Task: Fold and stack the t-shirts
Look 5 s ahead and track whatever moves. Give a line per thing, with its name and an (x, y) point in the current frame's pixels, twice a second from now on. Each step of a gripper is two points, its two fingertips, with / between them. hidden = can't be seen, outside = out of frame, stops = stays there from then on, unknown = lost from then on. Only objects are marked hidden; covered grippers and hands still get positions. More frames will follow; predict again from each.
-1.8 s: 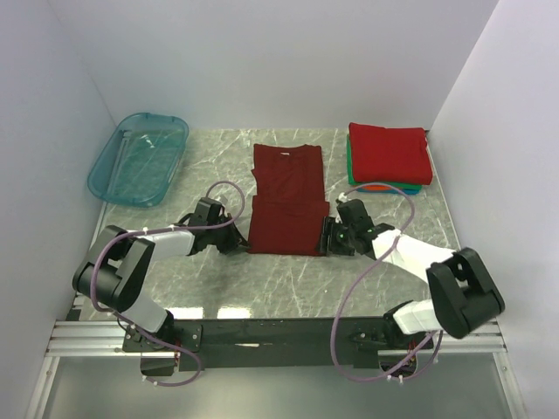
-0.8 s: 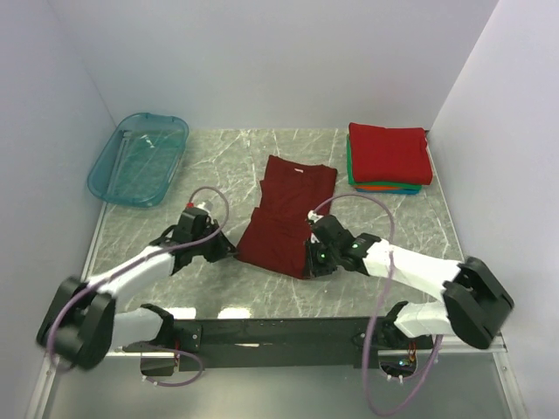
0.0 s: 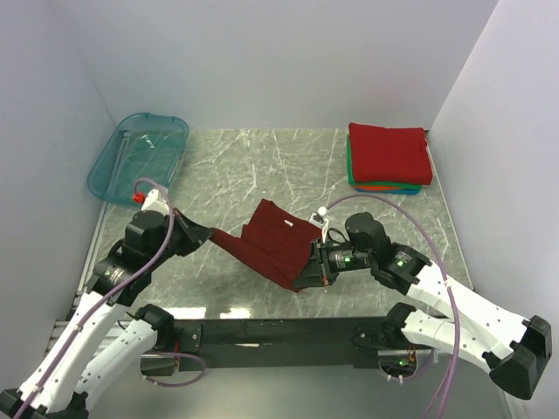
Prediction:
robot's left gripper: (211, 230)/(211, 230) (225, 214)/(225, 214) (227, 208)/(227, 208) (218, 214)/(218, 214) (234, 199)/(234, 199) (253, 189)/(253, 189) (243, 184)/(265, 173) (253, 212)/(275, 202) (251, 243)/(270, 232) (251, 259)/(271, 248) (194, 219)/(215, 200)
robot's right gripper: (293, 284)/(294, 284) (302, 265)/(303, 265) (299, 271)/(299, 271) (294, 269)/(294, 269) (309, 251)/(310, 251) (319, 242)/(320, 242) (323, 227)/(335, 234) (300, 236)/(314, 241) (302, 239)/(319, 247) (304, 224)/(323, 229) (319, 210)/(342, 214)

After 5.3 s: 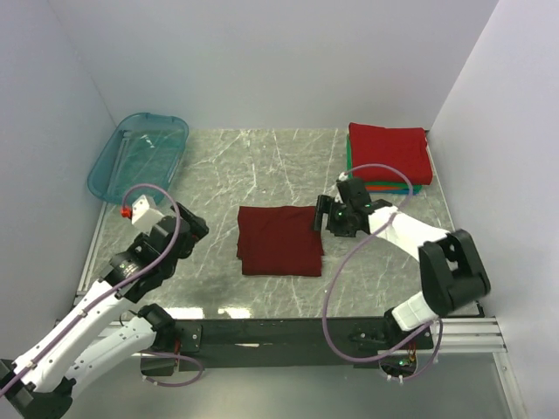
dark red t-shirt: (280, 241) (280, 241) (289, 222) (306, 196) (330, 164) (354, 134) (372, 136) (381, 145) (388, 148) stops
robot's left gripper: (179, 241)/(202, 221) (178, 253)/(202, 233) (178, 253)/(201, 233) (166, 262)/(187, 239) (157, 265)/(176, 239) (149, 263)/(168, 236) (150, 262)/(168, 235) (153, 260)/(172, 233) (156, 256)/(176, 230) (160, 247)/(181, 222) (170, 235)/(193, 213)
robot's right gripper: (311, 230)/(334, 234) (301, 236)/(314, 238) (305, 221)/(307, 221) (332, 168)/(334, 167) (364, 136)/(366, 135) (369, 110)/(372, 109) (386, 110)/(389, 109) (400, 127)/(403, 128) (410, 139)/(413, 140) (398, 135)/(422, 143) (406, 139)/(433, 153)

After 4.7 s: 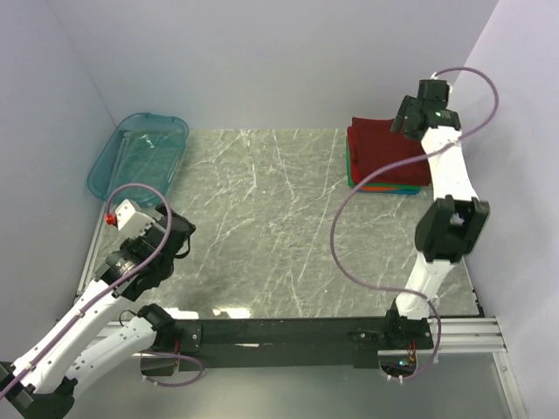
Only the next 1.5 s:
robot's left gripper: (162, 244)/(185, 220) (175, 233)/(199, 213) (184, 238)/(208, 221) (184, 244)/(207, 226)
robot's right gripper: (399, 130)/(426, 139) (403, 162)/(430, 177) (392, 217)/(416, 233) (392, 218)/(415, 233)

